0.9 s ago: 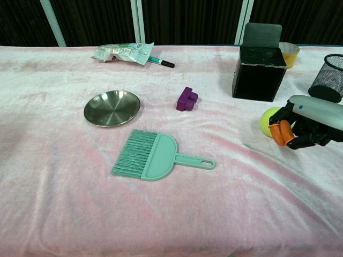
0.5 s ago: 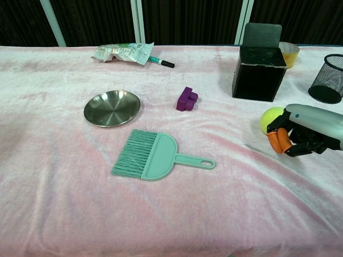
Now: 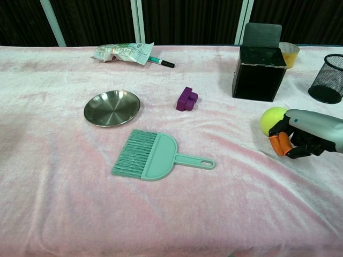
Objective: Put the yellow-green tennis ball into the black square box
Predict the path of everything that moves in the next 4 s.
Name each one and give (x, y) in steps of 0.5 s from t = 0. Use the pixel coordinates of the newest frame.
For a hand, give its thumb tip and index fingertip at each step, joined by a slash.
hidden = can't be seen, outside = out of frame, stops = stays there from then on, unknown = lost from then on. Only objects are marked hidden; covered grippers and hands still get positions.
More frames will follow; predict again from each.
yellow-green tennis ball: (274, 122) (273, 116) (270, 106) (264, 97) (260, 87) (259, 82) stops
five-fingered robot hand: (282, 134)/(281, 155) (273, 129)/(271, 148) (261, 114)/(259, 132) (250, 102)/(248, 120) (243, 95)/(240, 111) (240, 92)/(238, 108) (245, 90)/(243, 106) (244, 103)/(239, 113) (242, 114)/(234, 118)

